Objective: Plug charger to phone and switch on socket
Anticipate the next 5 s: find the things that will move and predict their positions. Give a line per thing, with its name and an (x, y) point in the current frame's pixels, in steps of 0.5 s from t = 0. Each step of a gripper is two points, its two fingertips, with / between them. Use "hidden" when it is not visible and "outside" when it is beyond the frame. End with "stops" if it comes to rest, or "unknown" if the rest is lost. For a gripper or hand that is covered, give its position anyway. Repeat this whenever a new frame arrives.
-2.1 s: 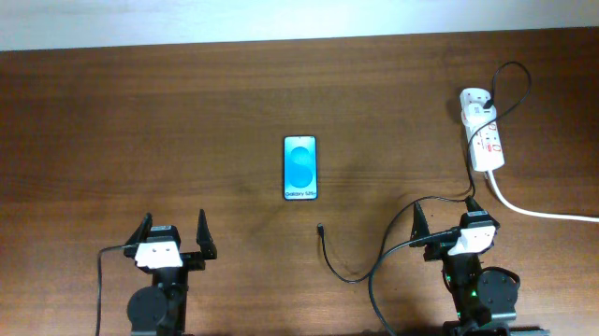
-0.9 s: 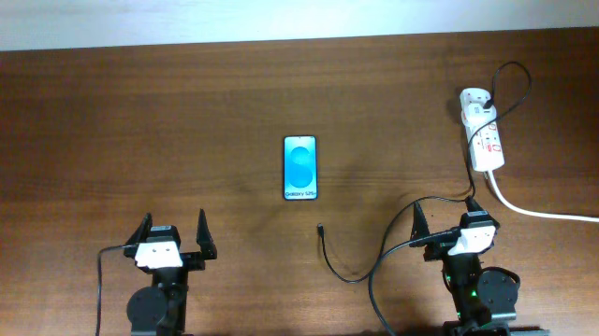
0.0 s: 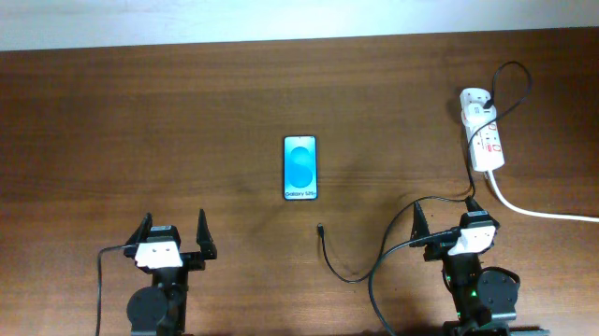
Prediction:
robot's left gripper: (149, 217)/(199, 212) (117, 206)/(184, 210) (207, 111)/(252, 147) (231, 139)/(277, 147) (224, 156)/(273, 165) (248, 147)/(295, 144) (278, 163)/(323, 164) (278, 171)/(321, 170) (281, 168)/(324, 164) (279, 158)/(321, 156) (280, 159)/(320, 157)

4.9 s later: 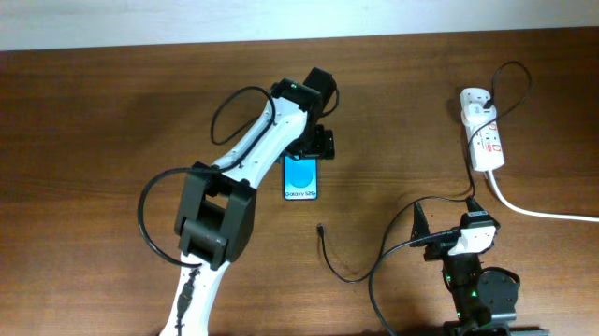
blue-screen smartphone: (300, 167) (300, 167) (300, 167) (300, 167) (300, 167) (300, 167) (300, 167) (300, 168) (299, 170) (306, 160) (319, 124)
robot's left gripper: (280, 160)/(321, 158) (281, 157)/(322, 155) (282, 164)/(321, 162) (279, 168)/(319, 168) (283, 167)/(321, 168) (282, 167)/(321, 169) (283, 168)/(320, 169) (286, 168)/(316, 169) (285, 170)/(315, 170) (291, 161)/(322, 162) (314, 135)/(330, 112)

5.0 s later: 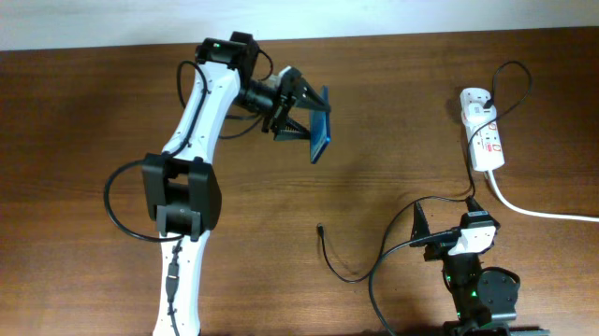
blue-screen smartphone: (319, 124) (284, 96) (285, 93) (287, 95) (290, 96) stops
robot's left gripper: (314, 135)/(330, 112) (283, 107)/(286, 75) (284, 104)/(285, 71) (286, 106)/(287, 72) (292, 108)/(293, 74) stops

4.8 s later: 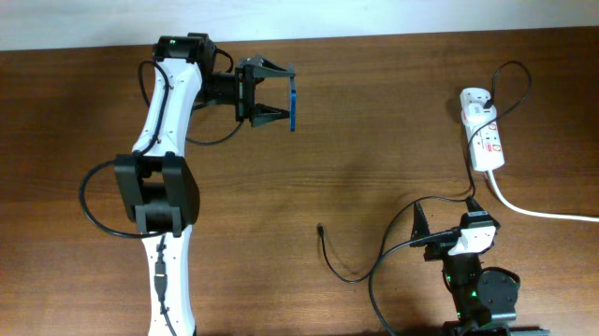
robot's right gripper: (418, 203)/(466, 198) (418, 203)/(466, 198) (418, 203)/(466, 198) (418, 203)/(466, 198) (418, 203)/(466, 198) (418, 203)/(466, 198) (387, 222)/(413, 207) (422, 204)/(459, 174) (379, 109)/(423, 97) (285, 113)/(339, 108) (286, 103)/(317, 103)

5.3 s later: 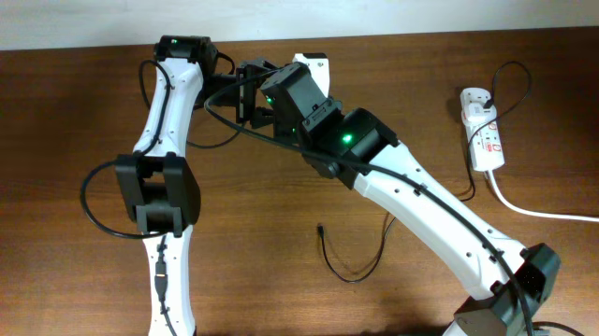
blue-screen smartphone: hidden hidden hidden hidden (295, 93) (295, 95) (297, 93) (304, 83) (252, 72) (233, 73) (214, 74)
robot's left gripper: (293, 113)/(295, 77) (293, 113)/(295, 77) (293, 113)/(295, 77) (293, 115)/(295, 70) (294, 106)/(295, 75) (294, 97)/(294, 85) (295, 90)/(295, 90) (295, 81)/(295, 81) (256, 76)/(257, 76) (214, 76)/(214, 76) (212, 71)/(212, 71)
robot's right gripper: (285, 108)/(308, 107) (286, 104)/(302, 104) (290, 103)/(300, 102) (307, 95)/(307, 95) (302, 97)/(302, 97) (292, 100)/(292, 101) (294, 95)/(294, 99) (317, 60)/(346, 106) (422, 135)/(470, 161) (375, 183)/(422, 193) (334, 192)/(377, 189)

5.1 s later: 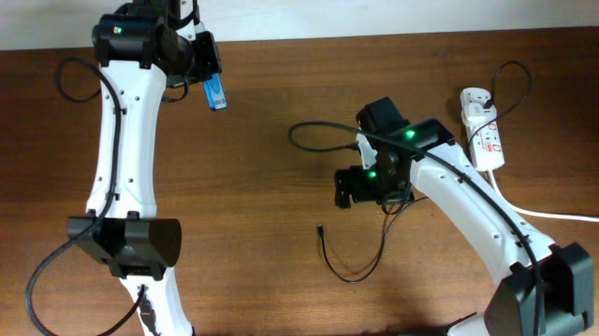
robot's left gripper: (210, 69)/(210, 69) (209, 69)/(209, 69) (209, 69)/(210, 69) (209, 70)/(210, 70) (209, 70)/(210, 70) (209, 71)/(210, 71) (209, 72)/(210, 72) (209, 72)/(210, 72) (209, 72)/(210, 72) (209, 72)/(210, 72) (254, 35)/(254, 35)
robot's right gripper: (339, 203)/(379, 200) (313, 227)/(341, 228) (304, 224)/(344, 228) (304, 224)/(343, 227) (303, 230)/(340, 233) (305, 238)/(345, 241) (311, 238)/(332, 240) (317, 240)/(327, 241) (318, 240)/(326, 241) (321, 239)/(324, 240) (322, 188)/(322, 188)

